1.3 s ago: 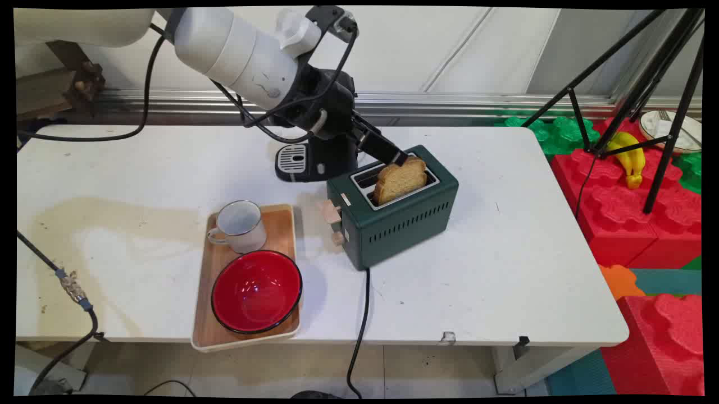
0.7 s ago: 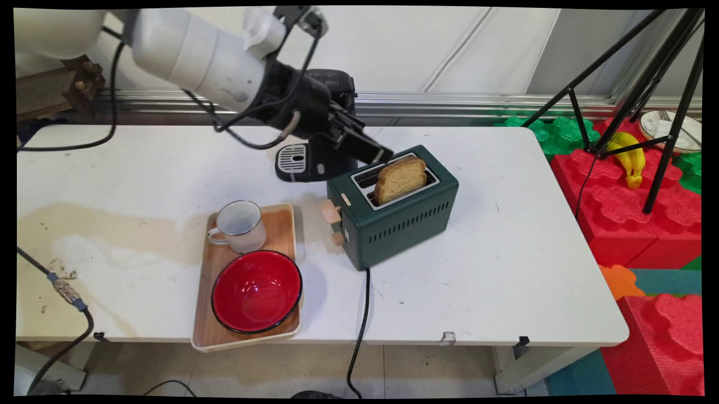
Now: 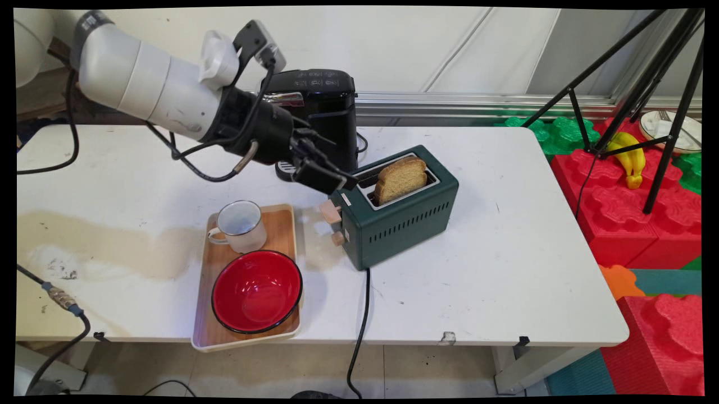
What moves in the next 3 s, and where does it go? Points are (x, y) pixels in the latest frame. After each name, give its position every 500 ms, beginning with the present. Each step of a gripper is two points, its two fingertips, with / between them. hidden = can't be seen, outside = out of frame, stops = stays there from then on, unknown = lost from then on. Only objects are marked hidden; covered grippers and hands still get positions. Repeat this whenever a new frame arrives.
black robot gripper: (351, 187)/(356, 180) (340, 196)/(346, 188) (331, 192)/(337, 185) (326, 197)/(332, 190) (330, 205)/(334, 199) (334, 214)/(337, 208) (335, 223)/(339, 217)

